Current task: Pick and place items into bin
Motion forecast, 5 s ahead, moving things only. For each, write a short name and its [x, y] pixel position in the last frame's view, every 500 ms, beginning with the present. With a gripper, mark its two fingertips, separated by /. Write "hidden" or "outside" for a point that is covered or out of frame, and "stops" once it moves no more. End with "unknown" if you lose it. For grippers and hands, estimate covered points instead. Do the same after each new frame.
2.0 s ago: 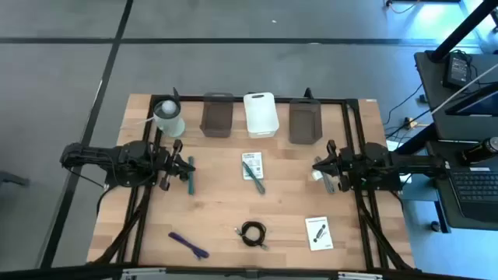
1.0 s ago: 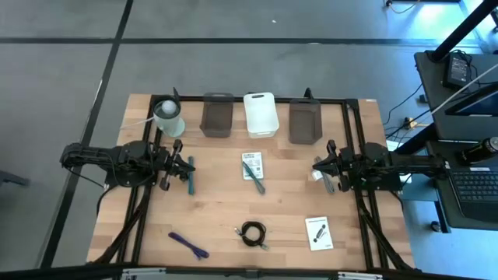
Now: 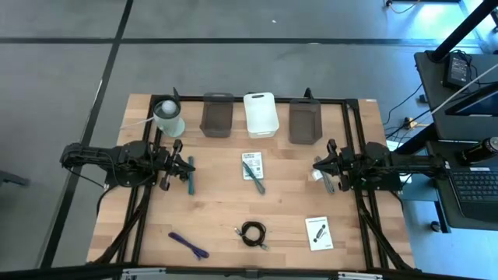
robot's right gripper: [314, 167]/[314, 166] [317, 146]/[317, 145] [304, 128]/[304, 128] [317, 143]/[318, 142] [319, 168]/[325, 166] [314, 175]/[325, 171] [311, 179]/[321, 176] [310, 180]/[316, 177] [302, 151]/[308, 149] [301, 115]/[307, 112] [300, 127]/[305, 123]

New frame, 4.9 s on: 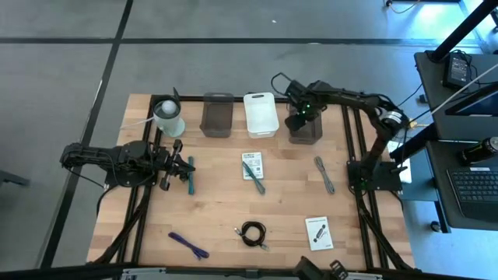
robot's left gripper: [196, 170]/[196, 170] [196, 170]/[196, 170] [196, 168]/[196, 168] [197, 166]/[197, 166] [197, 151]/[197, 152] [198, 139]/[199, 139] [222, 132]/[222, 132] [211, 140]/[212, 140] [195, 146]/[200, 147] [201, 159]/[205, 162] [200, 160]/[204, 162]
robot's right gripper: [300, 125]/[305, 122] [300, 128]/[305, 123] [299, 129]/[306, 124] [300, 122]/[308, 118] [309, 116]/[310, 116] [292, 157]/[292, 157] [298, 176]/[298, 176] [304, 180]/[304, 180] stops

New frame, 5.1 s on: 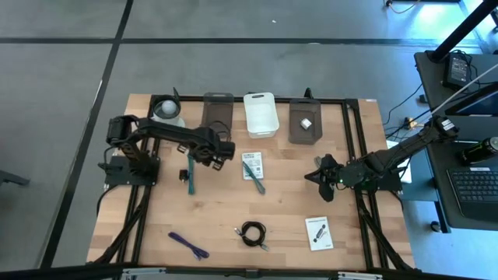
teal cable bundle: [191, 175] [191, 175] [191, 175] [191, 175] [191, 175] [196, 174] [211, 163] [218, 124] [215, 111] [219, 115] [223, 117]
robot's left gripper: [196, 158]/[200, 160] [187, 160]/[192, 161] [189, 159]/[194, 159] [187, 158]/[196, 158] [188, 164]/[195, 164] [196, 163]/[197, 163] [217, 152]/[218, 152] [218, 100]/[219, 100] [222, 97]/[223, 97] [222, 102]/[224, 103] [220, 103]/[225, 104]
robot's right gripper: [305, 178]/[305, 178] [304, 178]/[304, 178] [304, 178]/[304, 178] [304, 178]/[304, 178] [304, 178]/[304, 178] [304, 178]/[304, 178] [304, 178]/[304, 178] [303, 171]/[303, 171] [302, 161]/[302, 161] stops

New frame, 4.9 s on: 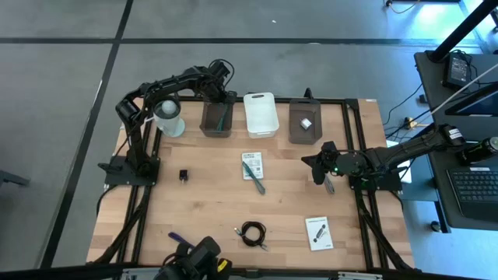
gray cable bundle: [324, 174] [324, 174] [324, 174] [324, 174] [324, 174] [324, 174] [324, 174] [324, 174] [324, 174] [320, 171] [300, 153]
robot's left gripper: [220, 103]/[225, 104] [221, 90]/[227, 91] [234, 111]/[234, 112] [237, 163]/[237, 163] [232, 170]/[232, 170] [220, 162]/[220, 162] [218, 165]/[218, 165] [219, 161]/[219, 162] [219, 161]/[219, 161] [219, 153]/[219, 153] [220, 145]/[220, 147]
robot's right gripper: [302, 159]/[302, 159] [302, 160]/[302, 159] [302, 160]/[302, 159] [301, 160]/[302, 159] [300, 158]/[300, 158] [299, 155]/[299, 155] [312, 163]/[312, 162] [327, 181]/[331, 178] [325, 190]/[334, 185] [328, 189]/[330, 188] [304, 169]/[305, 168]

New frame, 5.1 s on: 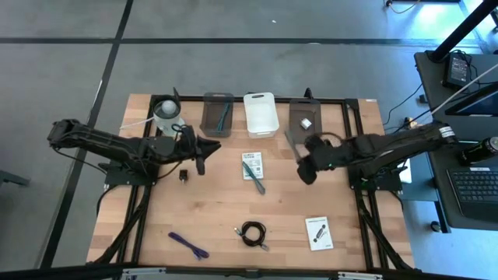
gray cable bundle: [294, 148] [263, 136] [232, 140] [225, 138] [223, 137] [223, 137] [224, 138] [223, 133] [212, 117] [215, 106] [216, 114]
robot's left gripper: [220, 142]/[221, 145] [220, 133]/[222, 137] [221, 127]/[224, 136] [222, 130]/[224, 140] [223, 132]/[224, 141] [222, 127]/[223, 133] [224, 133]/[224, 134] [223, 129]/[223, 130] [216, 109]/[217, 110] [220, 96]/[220, 96] [218, 105]/[219, 105]
robot's right gripper: [298, 163]/[299, 161] [266, 151]/[267, 149] [240, 155]/[240, 153] [230, 151]/[230, 149] [230, 148]/[231, 146] [230, 149]/[231, 147] [231, 152]/[232, 148] [246, 149]/[247, 142] [264, 151]/[267, 143] [261, 145]/[266, 139] [261, 143]/[267, 138]

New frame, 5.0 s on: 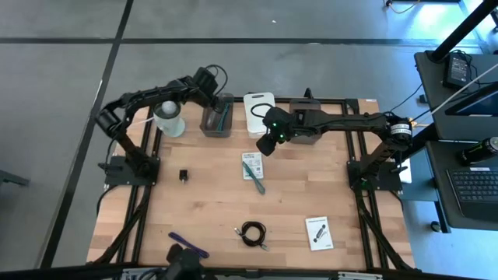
robot's left gripper: [218, 105]/[219, 105] [216, 105]/[219, 106] [213, 97]/[218, 99] [230, 99]/[234, 103] [248, 131]/[249, 133] [241, 145]/[241, 145] [231, 146]/[231, 146] [212, 144]/[212, 144] stops
robot's right gripper: [261, 143]/[267, 138] [261, 142]/[268, 137] [277, 136]/[284, 130] [305, 154]/[312, 151] [310, 166]/[316, 161] [285, 170]/[290, 163] [272, 173]/[276, 169] [267, 177]/[270, 174] [260, 189]/[266, 184] [257, 195]/[267, 187] [263, 191]/[264, 190]

